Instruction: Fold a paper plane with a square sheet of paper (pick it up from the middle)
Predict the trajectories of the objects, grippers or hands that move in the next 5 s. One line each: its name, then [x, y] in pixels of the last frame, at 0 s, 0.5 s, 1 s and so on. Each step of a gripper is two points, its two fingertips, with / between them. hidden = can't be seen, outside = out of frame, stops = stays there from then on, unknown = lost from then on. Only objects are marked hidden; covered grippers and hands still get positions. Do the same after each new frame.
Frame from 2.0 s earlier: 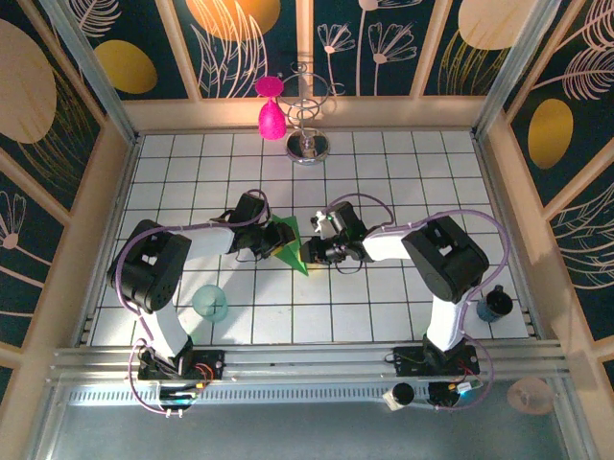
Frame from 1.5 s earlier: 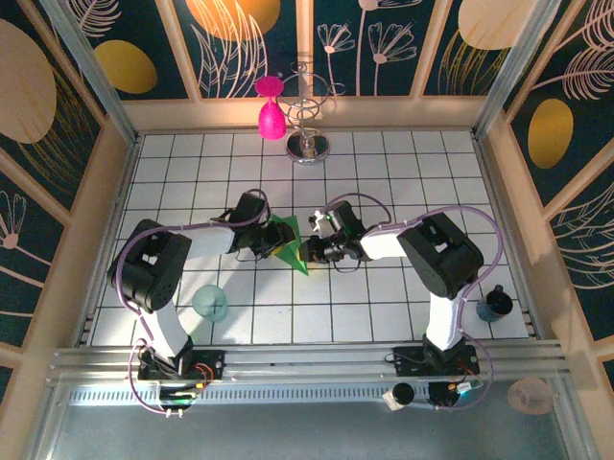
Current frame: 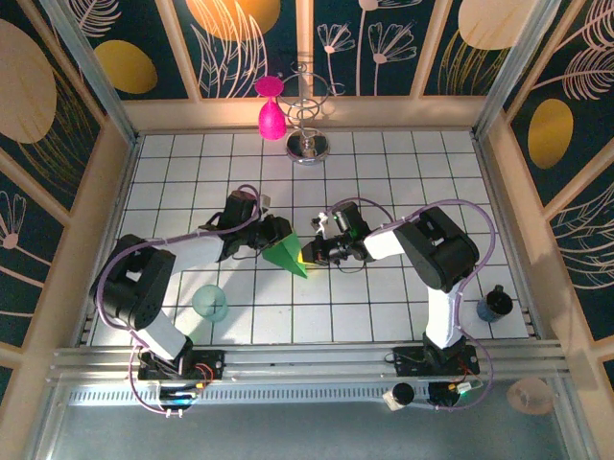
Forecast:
robot's left gripper: [287, 234]/[292, 231] [289, 240]/[293, 237] [288, 241]/[292, 239] [288, 241]/[292, 239] [287, 238]/[292, 234] [290, 243]/[294, 241] stops

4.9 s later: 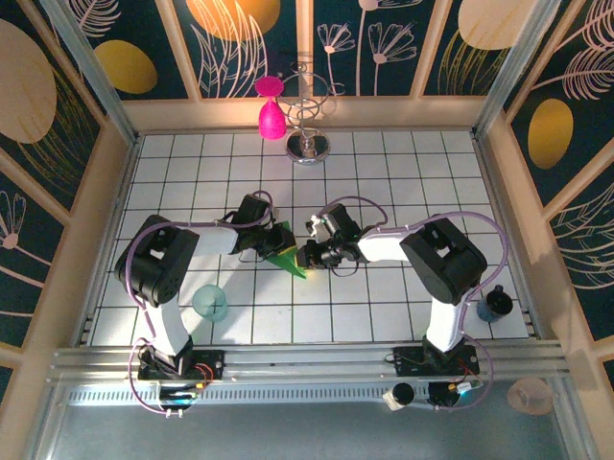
robot's left gripper: [291, 247]/[295, 244] [291, 247]/[295, 245] [291, 247]/[295, 245] [291, 247]/[295, 245] [291, 247]/[295, 245] [291, 247]/[295, 245] [291, 247]/[295, 245] [291, 247]/[295, 245] [291, 244]/[294, 242] [278, 232]/[281, 230] [286, 242]/[288, 241]
robot's right gripper: [295, 263]/[299, 263] [294, 262]/[297, 263] [296, 273]/[299, 273] [296, 274]/[299, 274] [297, 272]/[301, 272] [298, 278]/[301, 278] [297, 264]/[300, 264] [295, 270]/[298, 270] stops

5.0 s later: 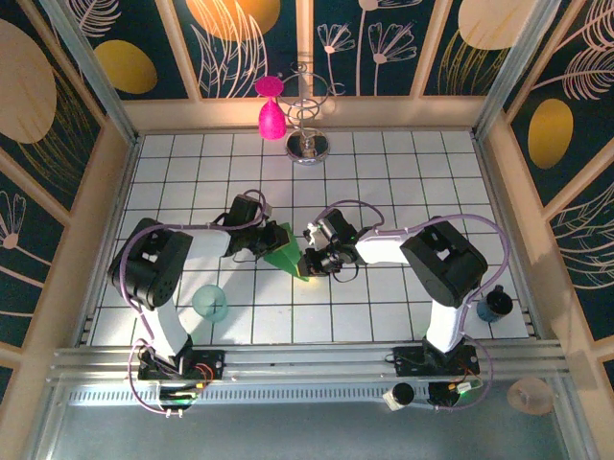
robot's right gripper: [299, 273]/[301, 273] [301, 255]/[309, 256] [306, 269]/[313, 271] [304, 275]/[308, 276] [303, 279]/[306, 279] [303, 279]/[304, 279] [303, 277]/[306, 277] [304, 278]/[306, 278] [302, 280]/[306, 280] [302, 271]/[307, 270] [298, 271]/[301, 271]

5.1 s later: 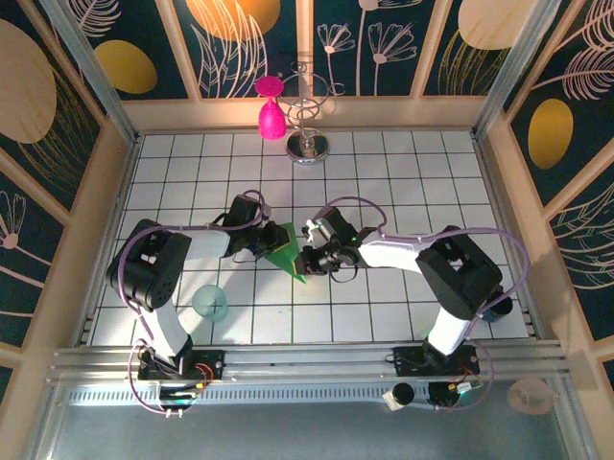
robot's right gripper: [295, 270]/[298, 270] [296, 277]/[299, 278] [297, 279]/[299, 279] [296, 277]/[299, 277] [298, 281]/[301, 282] [298, 285]/[301, 285] [296, 285]/[299, 285] [298, 288]/[300, 288] [294, 271]/[297, 272] [296, 278]/[298, 278] [298, 280]/[300, 280]

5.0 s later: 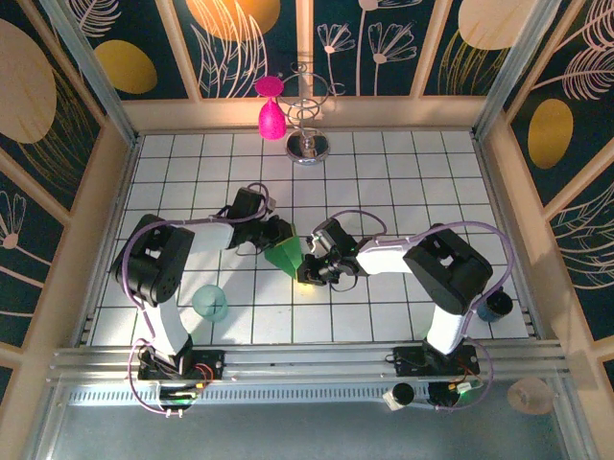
robot's left gripper: [288, 237]/[292, 235] [284, 234]/[287, 232] [283, 234]/[286, 232] [283, 234]/[286, 232] [283, 232]/[286, 230] [287, 247]/[290, 246] [282, 237]/[286, 235] [256, 205]/[260, 203] [244, 203]/[251, 198] [264, 234]/[271, 226] [266, 231]/[273, 223]
robot's right gripper: [298, 280]/[300, 280] [298, 280]/[299, 281] [295, 276]/[298, 276] [293, 262]/[295, 263] [294, 263]/[295, 263] [294, 263]/[294, 263] [295, 258]/[295, 259] [294, 256]/[295, 256] [298, 232]/[306, 234] [294, 238]/[303, 240] [288, 243]/[299, 243]

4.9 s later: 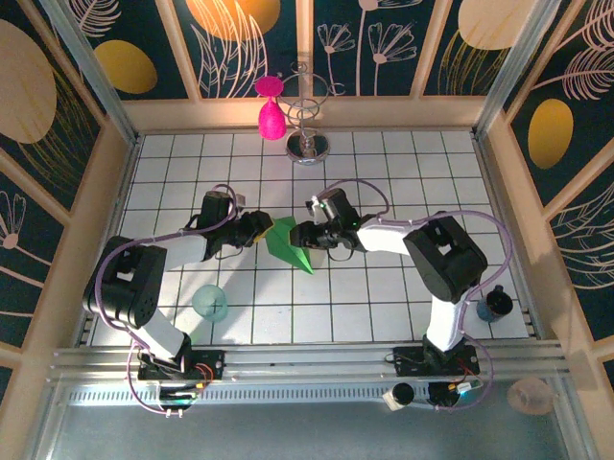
green folded paper: [288, 241] [287, 241] [283, 224] [280, 214] [279, 213] [280, 209] [270, 203] [256, 203] [270, 209] [275, 213] [277, 216]
robot's left gripper: [265, 231]/[273, 223] [266, 232]/[274, 224] [271, 228]/[277, 220] [277, 213]/[280, 204] [278, 207]/[282, 200] [281, 200]/[282, 199] [272, 191]/[273, 191] [259, 193]/[261, 193] [264, 208]/[266, 208] [274, 213]/[283, 216] [298, 223]/[313, 224]
robot's right gripper: [290, 240]/[301, 241] [291, 248]/[295, 248] [290, 229]/[290, 229] [286, 219]/[286, 219] [284, 218]/[284, 219] [289, 216]/[291, 218] [318, 208]/[326, 211] [340, 206]/[350, 210] [354, 216]/[365, 221] [361, 221]/[371, 226] [362, 218]/[373, 225]

